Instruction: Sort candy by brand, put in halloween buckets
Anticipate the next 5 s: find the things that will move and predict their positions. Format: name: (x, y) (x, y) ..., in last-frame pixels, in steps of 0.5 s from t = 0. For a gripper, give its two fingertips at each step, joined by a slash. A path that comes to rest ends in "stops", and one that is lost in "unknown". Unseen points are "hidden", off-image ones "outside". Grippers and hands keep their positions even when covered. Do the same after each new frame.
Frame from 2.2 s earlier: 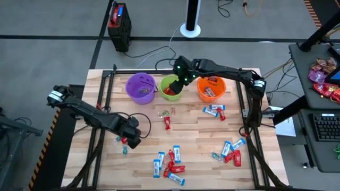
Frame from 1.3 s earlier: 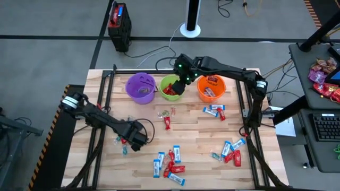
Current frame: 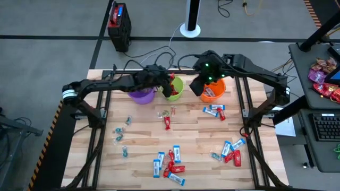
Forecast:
red wrapped candy: (172, 77) (172, 81) (173, 85) stops
blue and white candy bar: (210, 111) (210, 111) (210, 111) (210, 111) hidden (207, 123) (205, 123) (204, 123) (183, 82) (204, 78) (212, 83)
robot's left gripper: (173, 78)/(173, 79) (172, 75)/(175, 79) (162, 69)/(165, 74) (151, 65)/(154, 70) (153, 68)/(155, 74) (153, 69)/(156, 74) (153, 69)/(156, 74) (153, 69)/(156, 74) (153, 64)/(156, 70) (141, 47)/(146, 52) (135, 41)/(140, 46)
robot's right gripper: (191, 86)/(194, 82) (202, 96)/(205, 92) (209, 119)/(213, 115) (209, 114)/(214, 111) (205, 120)/(208, 118) (206, 126)/(208, 120) (209, 129)/(209, 121) (207, 128)/(207, 127) (185, 84)/(185, 83) (205, 78)/(206, 78) (214, 88)/(215, 87)

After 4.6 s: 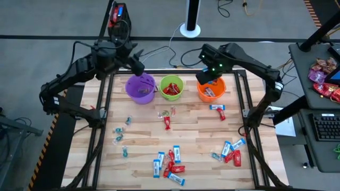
blue and white candy bar: (209, 77) (213, 85) (210, 91) (209, 92) (209, 92) (209, 92) (209, 92) (209, 92) hidden (209, 92) (209, 92)
teal candy in clear wrapper: (128, 121) (128, 121) (128, 121) hidden hidden hidden hidden hidden hidden (144, 93) (144, 93)
robot's left gripper: (138, 45)/(143, 49) (135, 42)/(140, 46) (136, 69)/(140, 74) (124, 111)/(128, 114) (125, 117)/(129, 120) (127, 119)/(129, 121) (127, 118)/(127, 118) (136, 80)/(136, 80) (140, 83)/(140, 84) (135, 79)/(138, 82) (125, 71)/(128, 73)
robot's right gripper: (208, 80)/(209, 80) (215, 89)/(217, 88) (211, 86)/(216, 84) (202, 84)/(207, 82) (196, 86)/(201, 84) (196, 86)/(201, 84) (196, 87)/(201, 84) (189, 95)/(193, 94) (174, 110)/(179, 107) (168, 123)/(175, 118) (167, 129)/(172, 124)

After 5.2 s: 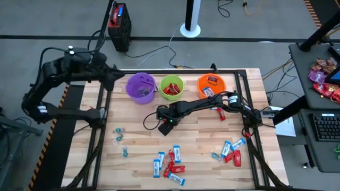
red wrapped candy: (167, 123) hidden (182, 130) (182, 130) (183, 130) (168, 112) (164, 76) (169, 88) stops
robot's left gripper: (123, 73)/(125, 75) (122, 102)/(124, 104) (121, 119)/(123, 121) (121, 120)/(124, 122) (122, 120)/(125, 122) (121, 123)/(124, 125) (116, 125)/(120, 129) (117, 126)/(121, 131) (120, 129)/(122, 132) (127, 125)/(127, 126) (142, 83)/(142, 83)
robot's right gripper: (168, 128)/(170, 125) (170, 117)/(170, 117) (183, 112)/(183, 112) (180, 128)/(183, 124) (178, 130)/(180, 127) (167, 116)/(167, 115) (163, 78)/(163, 77) (169, 80)/(171, 78) (168, 82)/(172, 79) (168, 87)/(172, 83) (180, 93)/(184, 90)

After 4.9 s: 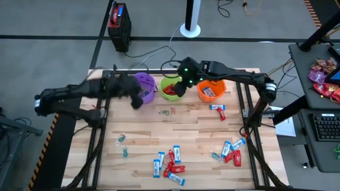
blue and white candy bar: (226, 149) (226, 149) (226, 149) (226, 149) (226, 149) (225, 149) (221, 136) (214, 103) (211, 91) (209, 92) (208, 92)
robot's left gripper: (143, 88)/(143, 88) (140, 85)/(140, 85) (139, 88)/(141, 90) (138, 79)/(141, 83) (136, 67)/(139, 71) (136, 72)/(139, 75) (137, 72)/(140, 74) (144, 89)/(145, 92) (144, 127)/(146, 130) (149, 152)/(155, 154) (152, 163)/(160, 165)
robot's right gripper: (175, 89)/(179, 85) (209, 111)/(213, 108) (220, 118)/(225, 115) (218, 134)/(224, 132) (225, 148)/(231, 146) (222, 149)/(228, 148) (219, 144)/(220, 144) (198, 98)/(198, 97) (215, 84)/(217, 82) (213, 83)/(217, 79) (212, 83)/(217, 79)

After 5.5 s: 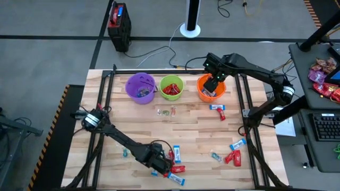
blue and white candy bar: (157, 168) (153, 159) (153, 147) (156, 130) (159, 113) (167, 98) (169, 97) (179, 91) (208, 84) (209, 89) (208, 89)
robot's left gripper: (156, 162)/(159, 163) (157, 160)/(159, 161) (149, 146)/(153, 149) (155, 147)/(155, 147) (158, 111)/(158, 111) (166, 96)/(166, 96) (168, 96)/(168, 96) (158, 95)/(163, 99) (136, 105)/(141, 109) (155, 107)/(157, 115) (164, 109)/(164, 115)
robot's right gripper: (212, 83)/(216, 78) (211, 83)/(216, 78) (210, 84)/(215, 79) (208, 87)/(212, 82) (184, 110)/(182, 104) (172, 103)/(172, 97) (171, 101)/(170, 97) (180, 91)/(180, 90) (213, 86)/(215, 84) (211, 85)/(216, 83) (206, 89)/(211, 86)

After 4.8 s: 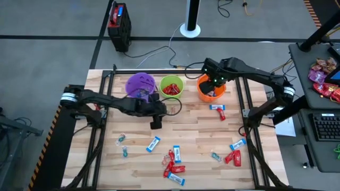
robot's left gripper: (164, 108)/(165, 115) (165, 110)/(165, 114) (165, 112)/(165, 116) (164, 117)/(164, 117) (151, 100)/(151, 100) (137, 85)/(138, 86) (138, 83)/(140, 86) (135, 80)/(138, 83) (132, 76)/(135, 79) (141, 98)/(140, 101) (161, 102)/(159, 107)
robot's right gripper: (209, 88)/(213, 85) (205, 90)/(210, 87) (205, 90)/(210, 87) (205, 90)/(210, 87) (204, 89)/(208, 86) (200, 95)/(204, 93) (179, 108)/(184, 106) (172, 115)/(176, 113) (171, 115)/(175, 112) (173, 118)/(173, 118) (171, 119)/(171, 119)

